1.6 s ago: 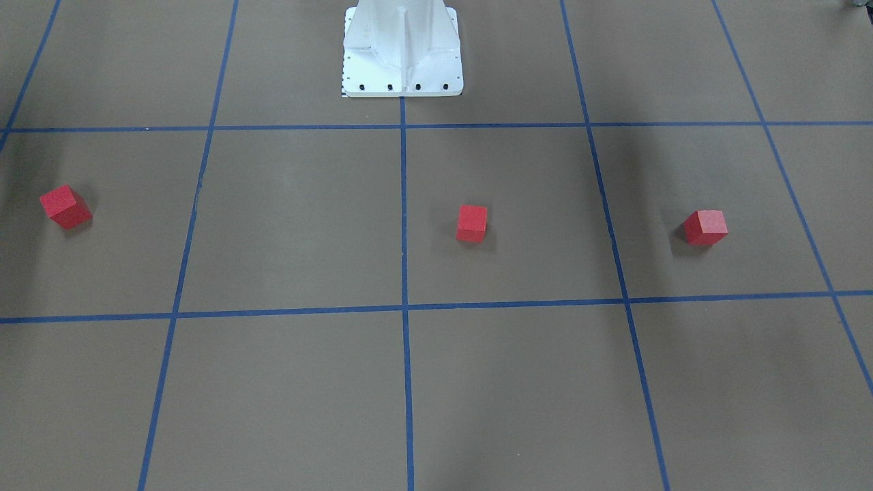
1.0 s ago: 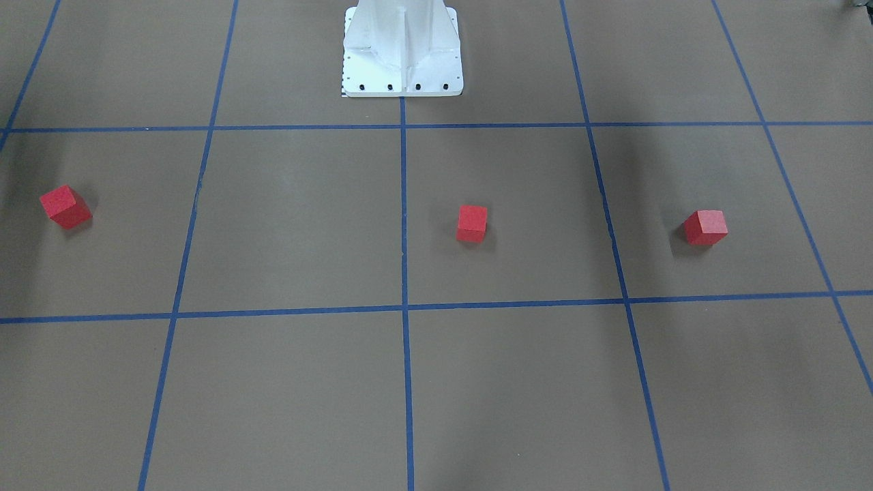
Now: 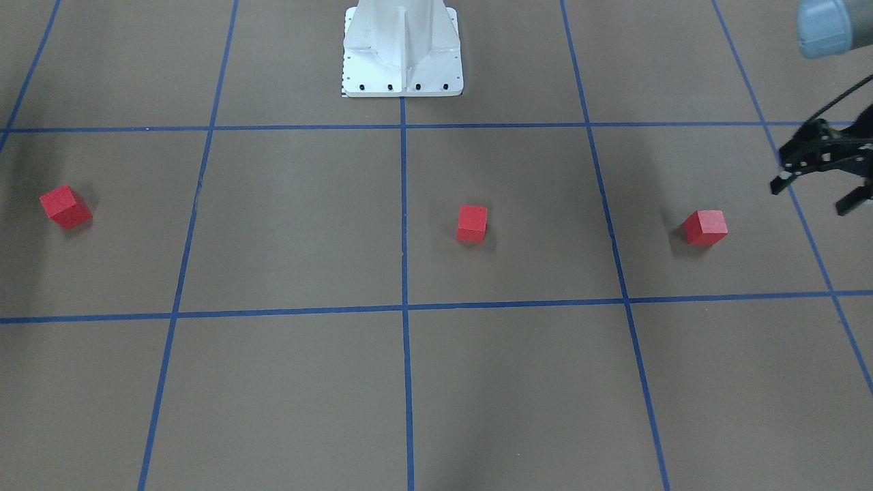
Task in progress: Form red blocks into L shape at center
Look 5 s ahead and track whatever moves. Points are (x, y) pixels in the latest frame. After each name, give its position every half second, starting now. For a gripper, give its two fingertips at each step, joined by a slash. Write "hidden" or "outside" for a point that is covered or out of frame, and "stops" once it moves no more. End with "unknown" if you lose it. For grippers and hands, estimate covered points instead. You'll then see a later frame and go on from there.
red block: (472, 224) (472, 224) (472, 224) (472, 224) (472, 224) (472, 224) (472, 224) (467, 228) (456, 242) (432, 272) (422, 281)
robot's left gripper: (838, 211)/(777, 191) (638, 192)/(584, 184) (526, 193)/(474, 188) (502, 218)/(453, 214) (502, 225)/(455, 221) (499, 226)/(452, 223) (488, 223)/(445, 220) (484, 226)/(455, 225) (470, 237)/(441, 239) (442, 274)/(412, 278) (432, 286)/(402, 289)

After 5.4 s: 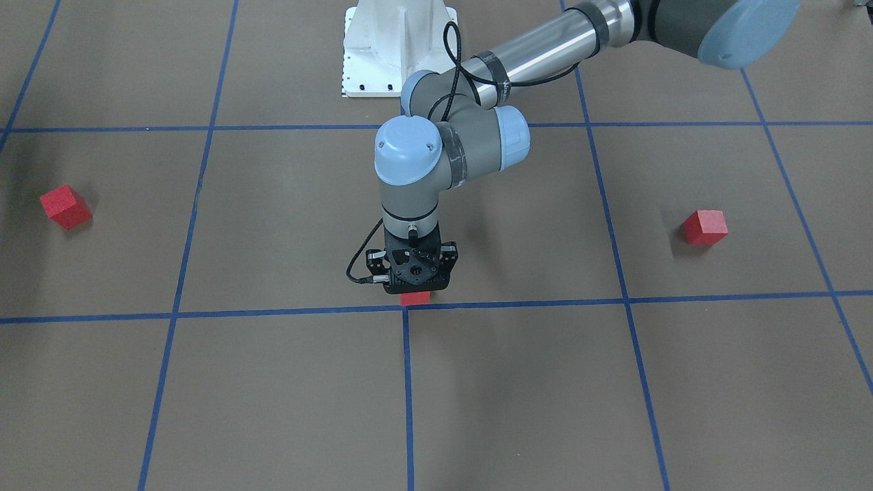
robot's left gripper: (428, 286)/(399, 288) (422, 279)/(393, 281) (421, 276)/(391, 278) (427, 276)/(383, 278) (458, 289)/(401, 296) (474, 297)/(415, 305) (477, 299)/(417, 307) (482, 300)/(424, 309) (487, 300)/(430, 309) (494, 302)/(438, 311) (499, 304)/(444, 313)
robot's right gripper: outside outside outside outside outside (7, 201)/outside (35, 180)/outside (62, 182)/(13, 207) (74, 187)/(26, 211) (88, 185)/(43, 209) (91, 194)/(45, 217)

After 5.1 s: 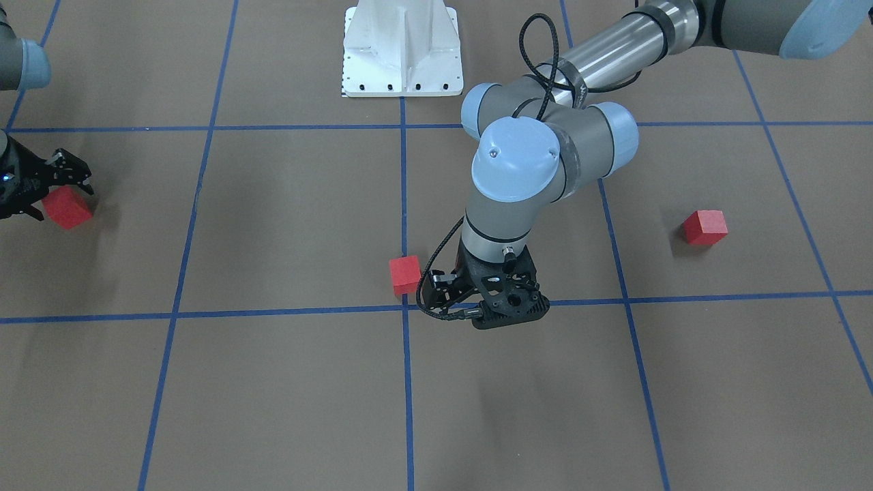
red block: (65, 207) (68, 207) (63, 205) (94, 213) (135, 223) (202, 227) (320, 219) (368, 222) (383, 231) (397, 239) (403, 243)
robot's left gripper: (500, 305)/(445, 313) (500, 305)/(445, 314) (500, 305)/(445, 314) (503, 306)/(448, 314) (528, 313)/(472, 318) (618, 329)/(560, 329) (730, 339)/(669, 334) (756, 337)/(695, 332) stops
robot's right gripper: (91, 195)/(45, 218) (93, 203)/(51, 225) (86, 207)/(57, 222) (75, 197)/(48, 211) (94, 214)/(65, 228) (213, 225)/(181, 235) (338, 212)/(309, 217) (402, 219)/(374, 222) (419, 231)/(391, 234) (414, 241)/(387, 244) (417, 243)/(390, 245)

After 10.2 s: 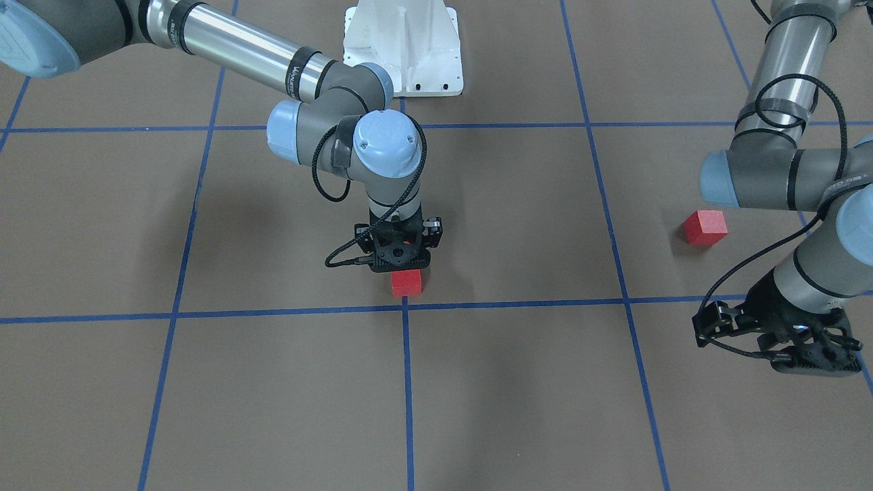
robot's left gripper: (758, 346)/(700, 341) (758, 347)/(700, 342) (760, 347)/(702, 342) (766, 340)/(709, 338) (793, 296)/(742, 296) (785, 257)/(740, 261) (735, 249)/(691, 252) (725, 248)/(680, 246) (736, 244)/(691, 243) (741, 240)/(696, 240) (740, 237)/(695, 237)
robot's right gripper: (419, 256)/(386, 259) (421, 256)/(385, 260) (425, 255)/(379, 260) (414, 249)/(357, 252) (385, 269)/(326, 269) (337, 296)/(277, 292) (326, 299)/(267, 295) (326, 298)/(267, 294) (328, 294)/(271, 290) (332, 290)/(275, 287) (333, 289)/(277, 286)

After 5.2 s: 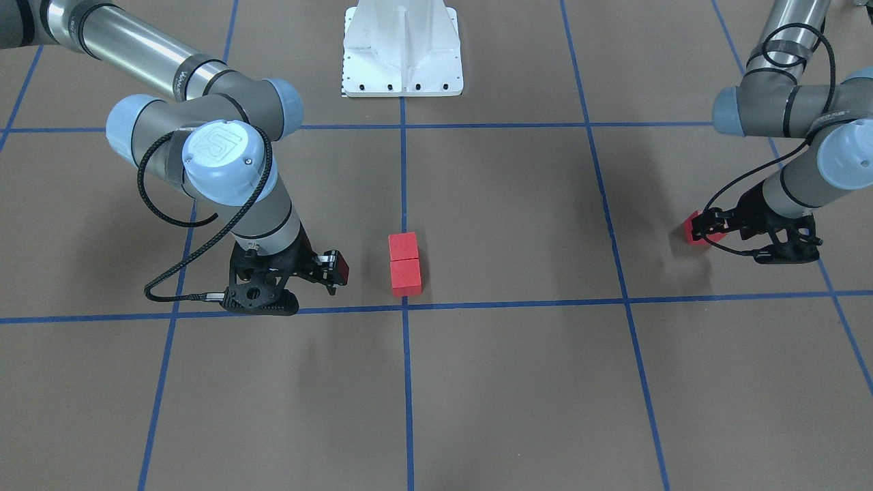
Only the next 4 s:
red block: (705, 228) (707, 229) (708, 229) (701, 231) (674, 237) (647, 243) (594, 255) (535, 268) (475, 282)
robot's left gripper: (739, 237)/(694, 237) (732, 236)/(688, 235) (728, 235)/(685, 235) (717, 239)/(691, 238) (711, 232)/(682, 235) (675, 236)/(651, 255) (603, 278)/(595, 306) (541, 284)/(543, 313) (477, 274)/(481, 301)
robot's right gripper: (332, 291)/(277, 288) (332, 291)/(278, 290) (330, 292)/(276, 291) (329, 292)/(275, 291) (318, 301)/(262, 298) (258, 326)/(197, 325) (140, 344)/(74, 347) (48, 337)/outside (26, 336)/outside

